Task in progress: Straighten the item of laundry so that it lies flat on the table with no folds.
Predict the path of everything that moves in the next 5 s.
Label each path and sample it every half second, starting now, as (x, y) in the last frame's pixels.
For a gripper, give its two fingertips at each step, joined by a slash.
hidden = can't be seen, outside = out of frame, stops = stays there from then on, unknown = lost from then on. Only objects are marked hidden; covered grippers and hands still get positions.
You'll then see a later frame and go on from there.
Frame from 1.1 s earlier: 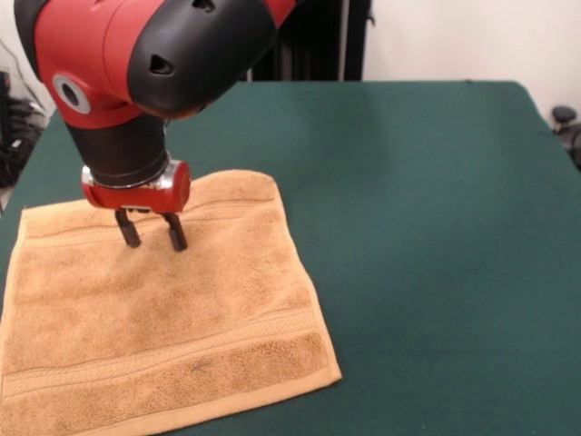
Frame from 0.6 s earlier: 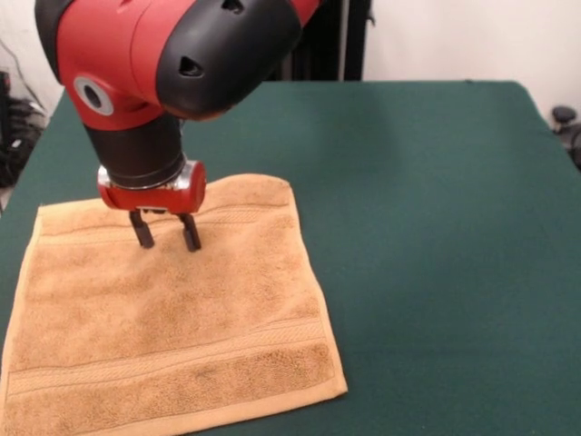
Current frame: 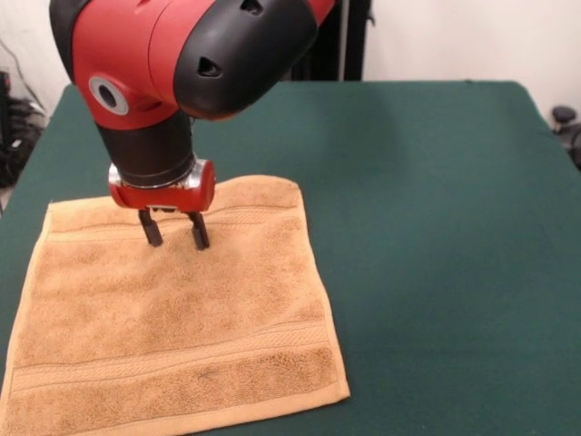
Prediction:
orange towel: (172, 302) (172, 302) (172, 302) (173, 301) (174, 301) (174, 301) (174, 301) (175, 300) (176, 298) (179, 295) (182, 293)
gripper: (198, 247)/(164, 245) (198, 247)/(165, 244) (199, 246)/(166, 244) (203, 241)/(170, 239) (218, 227)/(185, 226) (220, 224)/(188, 223) (221, 224)/(188, 223) (222, 223)/(190, 222) (227, 217)/(195, 217) (232, 212)/(200, 213) (236, 210)/(205, 211)

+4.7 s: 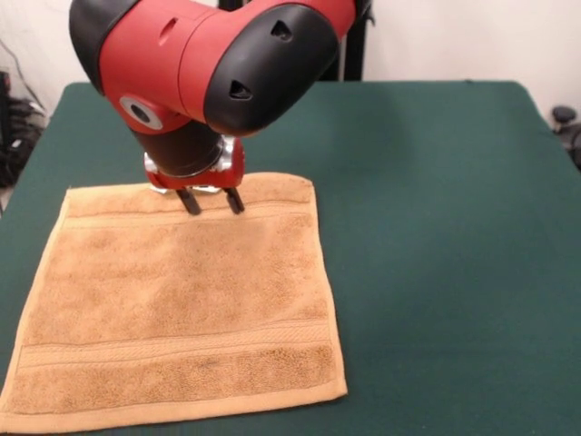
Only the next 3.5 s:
gripper: (230, 213)/(199, 213) (236, 210)/(204, 211) (244, 208)/(213, 209) (247, 206)/(216, 207) (245, 209)/(213, 210) (223, 229)/(190, 228) (220, 226)/(187, 225) (277, 136)/(247, 139)

